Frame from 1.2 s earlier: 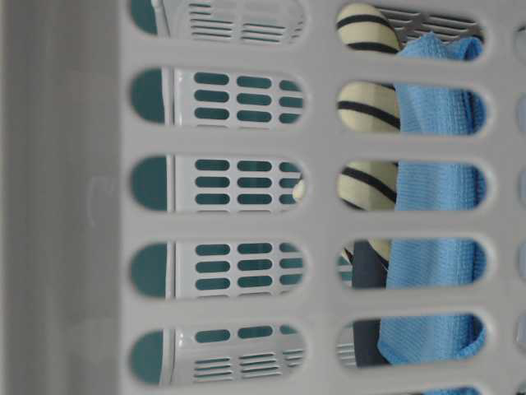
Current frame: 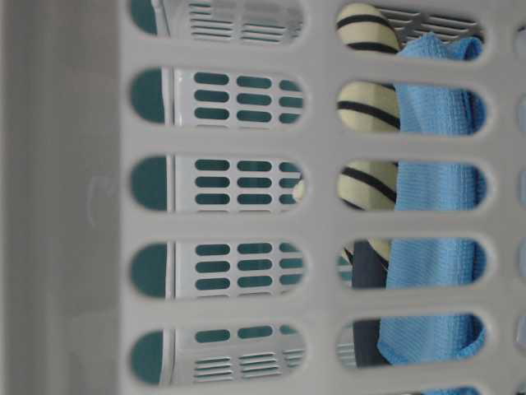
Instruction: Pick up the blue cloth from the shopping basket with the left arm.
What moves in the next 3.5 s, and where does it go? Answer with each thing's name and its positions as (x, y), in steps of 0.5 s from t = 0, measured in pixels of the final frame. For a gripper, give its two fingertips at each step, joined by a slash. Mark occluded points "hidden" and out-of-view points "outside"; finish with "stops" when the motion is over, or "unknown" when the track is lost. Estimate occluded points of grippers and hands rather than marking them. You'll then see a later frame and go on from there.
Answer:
blue cloth: (436, 212) (436, 212) (437, 213) (441, 214) (444, 216) (223, 197) hidden hidden
robot gripper: outside outside (297, 237)/(269, 224) (470, 246)/(441, 225) (481, 248)/(464, 233) (212, 227)/(201, 217) outside outside

